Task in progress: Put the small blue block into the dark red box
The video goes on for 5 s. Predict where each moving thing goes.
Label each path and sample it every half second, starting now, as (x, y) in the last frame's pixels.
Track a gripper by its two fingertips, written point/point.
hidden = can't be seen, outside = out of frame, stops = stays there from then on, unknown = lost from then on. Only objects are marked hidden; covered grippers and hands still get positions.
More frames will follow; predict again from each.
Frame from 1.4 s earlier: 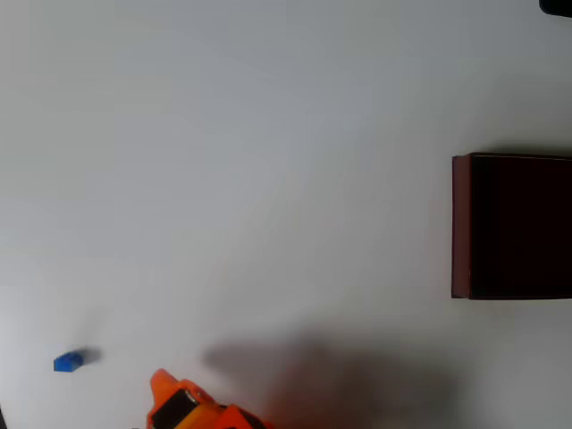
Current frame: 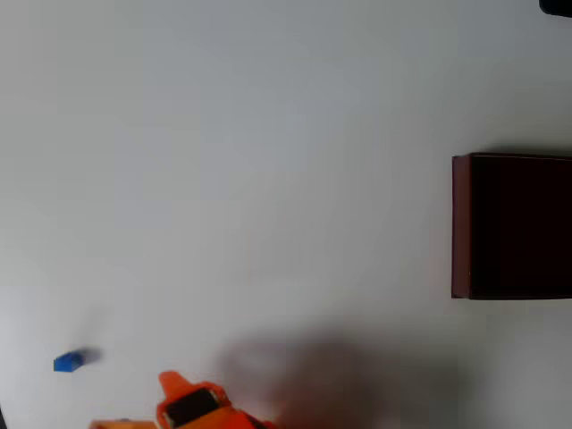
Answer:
small blue block: (68, 362) (68, 362) (68, 362) (68, 362) (68, 362) (68, 362) hidden hidden hidden hidden (266, 307)
orange robot gripper: (167, 374)/(171, 380) (160, 370)/(162, 378) (99, 379)/(98, 388) (55, 364)/(55, 385) (46, 347)/(48, 378) (50, 339)/(51, 375) (59, 341)/(59, 375) (66, 344)/(64, 374) (72, 349)/(69, 372) (103, 346)/(99, 361) (243, 299)/(243, 321)

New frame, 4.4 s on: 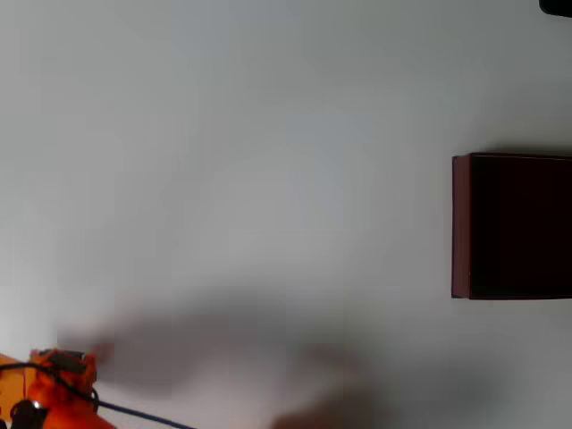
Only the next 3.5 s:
small blue block: hidden (266, 307) hidden hidden hidden (537, 242) stops
orange robot gripper: (75, 355)/(71, 369) (215, 308)/(214, 329) (398, 249)/(394, 270) (522, 222)/(508, 243) (520, 202)/(503, 232) (333, 248)/(329, 268) (209, 308)/(212, 317) (188, 343)/(192, 350)

